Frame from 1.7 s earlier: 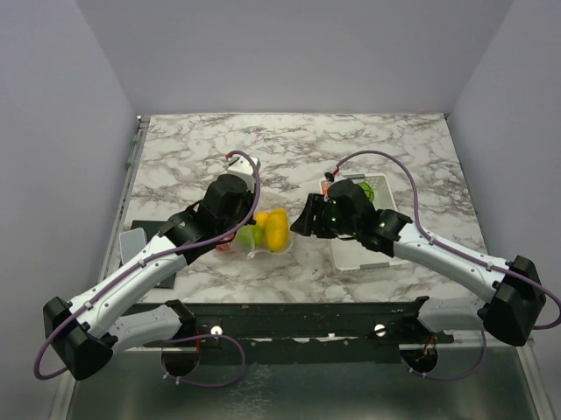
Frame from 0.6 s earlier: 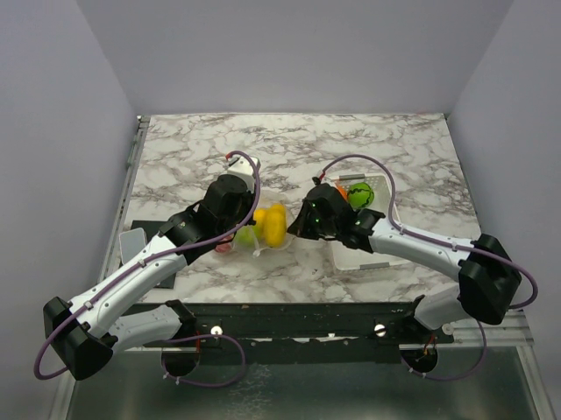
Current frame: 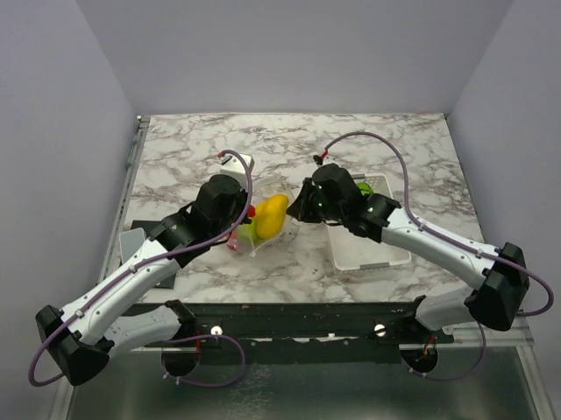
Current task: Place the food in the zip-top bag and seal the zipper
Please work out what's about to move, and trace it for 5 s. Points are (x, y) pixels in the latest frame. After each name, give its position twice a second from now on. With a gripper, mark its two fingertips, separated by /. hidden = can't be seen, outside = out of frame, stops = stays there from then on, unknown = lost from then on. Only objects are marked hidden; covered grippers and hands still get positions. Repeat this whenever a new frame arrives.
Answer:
clear zip-top bag: (261, 220) (273, 223) (279, 219) (276, 213) (272, 214) (265, 213) stops
yellow toy mango: (272, 217) (281, 230) (283, 235) (277, 232) (273, 231) (264, 227) (260, 229) stops
yellow toy lemon: (262, 211) (270, 211) (272, 207) (268, 202) (264, 201) (255, 199) stops
light green toy fruit: (249, 230) (261, 229) (265, 226) (262, 221) (257, 220) (246, 221) (246, 222) (252, 221) stops
red toy apple: (233, 239) hidden hidden hidden hidden (247, 237) (242, 238) (246, 238) stops
small orange-yellow toy fruit: hidden hidden (296, 223) (289, 216) (285, 216) (273, 215) stops
dark red toy fruit: (250, 211) (273, 211) (285, 209) (280, 208) (275, 208) (263, 207) hidden hidden hidden hidden hidden
robot's left gripper: (250, 199)/(250, 199) (248, 199)/(248, 199) (255, 214)/(255, 214) (254, 202)/(254, 202) (249, 198)/(249, 198) (238, 187)/(238, 187) (244, 193)/(244, 193) stops
robot's right gripper: (289, 211)/(289, 211) (296, 191)/(296, 191) (302, 210)/(302, 210) (303, 208)/(303, 208) (302, 206)/(302, 206) (300, 204)/(300, 204) (298, 207)/(298, 207) (297, 199)/(314, 199) (320, 185)/(351, 186) (349, 179)/(380, 185) (350, 182)/(379, 190)

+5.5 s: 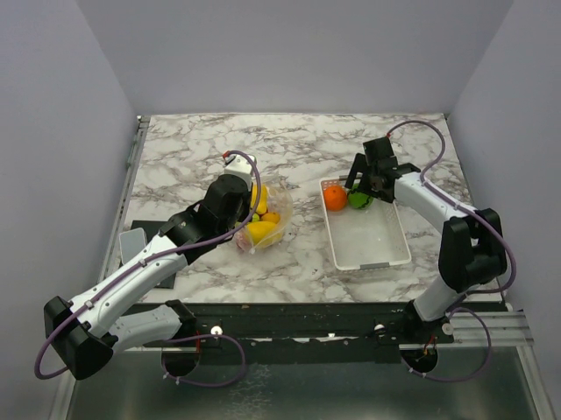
green toy watermelon: (360, 196) (359, 195) (359, 193) (351, 185) (326, 186) (289, 199) (274, 200) (273, 203) stops
robot's right gripper: (352, 186)/(378, 196) (354, 190)/(370, 197) (357, 187)/(373, 194) (356, 177)/(373, 184) (323, 184)/(340, 183) (287, 198)/(303, 191) (268, 200)/(286, 193) (263, 204)/(285, 194) (266, 195)/(295, 185) (307, 186)/(339, 183) (336, 190)/(365, 193)

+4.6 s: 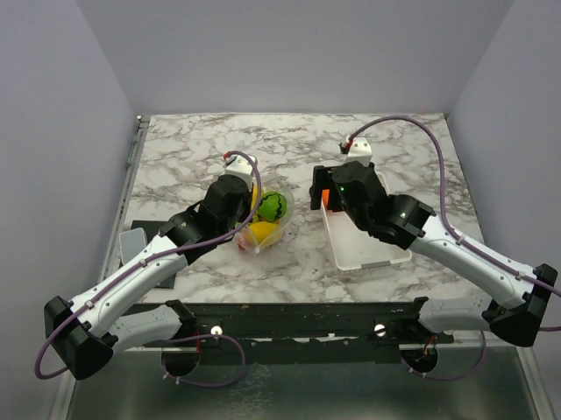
robot's right gripper: (313, 188)/(344, 186) (336, 191)/(364, 195) (331, 195)/(356, 200) (328, 191)/(351, 198) (329, 191)/(345, 196) (341, 189)/(344, 190) (335, 187)/(356, 194) (331, 191)/(356, 199) (328, 189)/(352, 197) (327, 194)/(351, 201) (333, 203)/(354, 208)

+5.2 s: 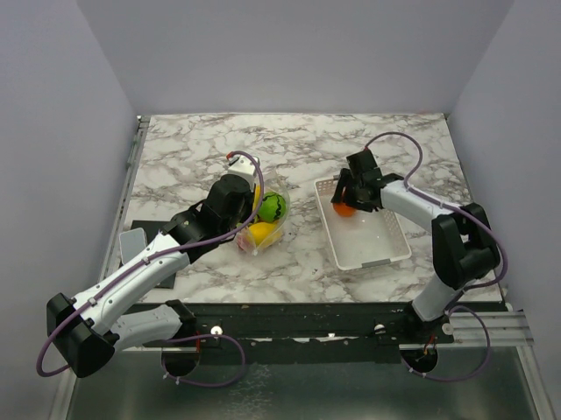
toy orange: (345, 205) (342, 193) (315, 190) (288, 197) (275, 206) (267, 222) (269, 221) (269, 221) (269, 221) (273, 224) (259, 215)
yellow toy mango: (264, 233) (264, 233) (264, 233) (264, 233) (265, 233) (264, 234) (264, 234) (264, 234) (264, 234) (265, 234) (276, 234)
robot's right gripper: (336, 202)/(355, 207) (336, 188)/(356, 193) (303, 188)/(324, 188) (276, 199)/(296, 193) (263, 208)/(284, 201) (254, 209)/(282, 200) (266, 199)/(294, 193) (282, 208)/(301, 208) (286, 215)/(296, 216) (291, 216)/(291, 216) (286, 198)/(286, 198)

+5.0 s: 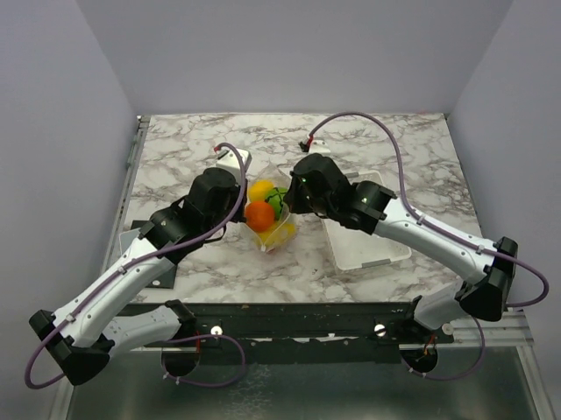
clear zip-top bag: (270, 211) (274, 213) (277, 219) (283, 223) (275, 222) (268, 227) stops
green toy watermelon: (279, 203) (285, 205) (286, 211) (287, 216) (277, 210) (267, 216) stops
toy orange: (259, 215) (259, 218) (262, 227) (268, 237) (265, 235) (258, 247) stops
yellow toy mango: (276, 234) (282, 235) (288, 239) (295, 242) (290, 234) (282, 237) stops
yellow toy lemon: (260, 192) (266, 193) (266, 200) (270, 207) (255, 207) (248, 218) stops
robot's left gripper: (246, 198)/(246, 198) (253, 223)/(253, 223) (255, 197)/(255, 197) (258, 219)/(258, 219) (258, 219)/(258, 219) (257, 228)/(257, 228) (257, 224)/(257, 224) stops
robot's right gripper: (286, 198)/(286, 198) (292, 214)/(292, 214) (296, 194)/(296, 194) (292, 211)/(292, 211) (282, 199)/(282, 199) (271, 203)/(275, 200) (279, 214)/(297, 202) (280, 256)/(298, 239) (280, 263)/(299, 245) (274, 257)/(291, 239) (280, 250)/(285, 244)

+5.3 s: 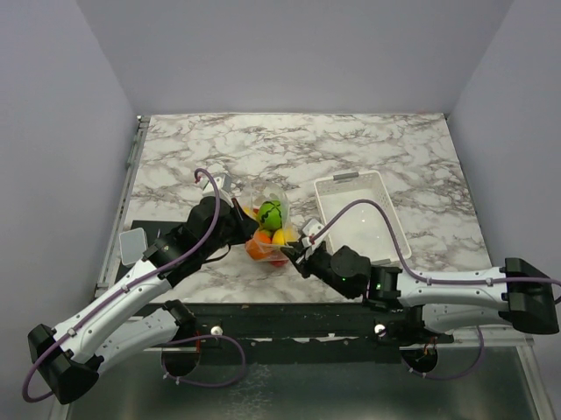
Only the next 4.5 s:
clear zip-top bag: (267, 224) (271, 239) (274, 260) (274, 286) (272, 307) (269, 306) (266, 299) (265, 290) (261, 287) (261, 290)
green toy watermelon: (271, 215) (273, 225) (272, 241) (265, 268) (259, 289) (256, 287) (252, 278) (251, 274) (248, 276) (246, 278)
toy orange: (259, 246) (266, 257) (270, 275) (274, 300) (277, 319) (273, 319) (269, 310) (271, 300) stops
yellow toy mango: (284, 240) (288, 248) (289, 260) (290, 278) (290, 294) (285, 292) (282, 284) (281, 273) (279, 265) (278, 270)
yellow toy lemon: (248, 218) (251, 237) (251, 262) (252, 296) (252, 322) (247, 323) (244, 316) (246, 305) (246, 303) (244, 309)
light green toy fruit: hidden hidden (275, 285) (284, 310) (290, 328) (285, 328) (283, 320) (284, 307) (284, 301) (283, 306)
red toy apple: (278, 255) (290, 269) (300, 285) (309, 300) (314, 311) (309, 309) (306, 300) (307, 287) (305, 280) (303, 286)
robot's left gripper: (258, 223)/(258, 223) (247, 211)/(258, 210) (238, 193)/(254, 197) (262, 218)/(272, 234) (273, 252)/(272, 281) (277, 262)/(272, 293) (274, 262)/(271, 293) (275, 262)/(276, 284) (274, 269)/(274, 269) (273, 271)/(273, 271)
robot's right gripper: (282, 245)/(284, 244) (283, 243)/(285, 241) (281, 251)/(281, 249) (278, 272)/(279, 270) (280, 286)/(280, 284) (275, 285)/(274, 283) (273, 275)/(273, 273) (275, 269)/(276, 267) (276, 269)/(277, 265) (287, 278)/(291, 253)

